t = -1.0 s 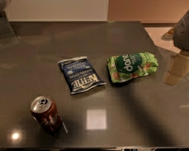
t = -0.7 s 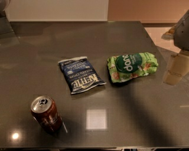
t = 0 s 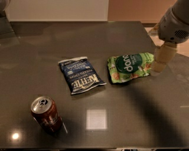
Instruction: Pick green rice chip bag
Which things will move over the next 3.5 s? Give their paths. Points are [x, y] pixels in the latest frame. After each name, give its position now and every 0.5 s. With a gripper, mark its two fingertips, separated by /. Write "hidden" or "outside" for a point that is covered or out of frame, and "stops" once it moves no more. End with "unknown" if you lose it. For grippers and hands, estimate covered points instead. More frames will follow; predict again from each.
green rice chip bag: [132, 67] [132, 67] [132, 67] [132, 67] [131, 66] [131, 62] [132, 52] [133, 46]
robot gripper: [154, 74]/[149, 34] [148, 69]/[141, 34] [144, 69]/[136, 38] [143, 72]/[134, 45] [140, 69]/[134, 50] [139, 63]/[135, 49] [140, 53]/[136, 39] [140, 47]/[137, 33]

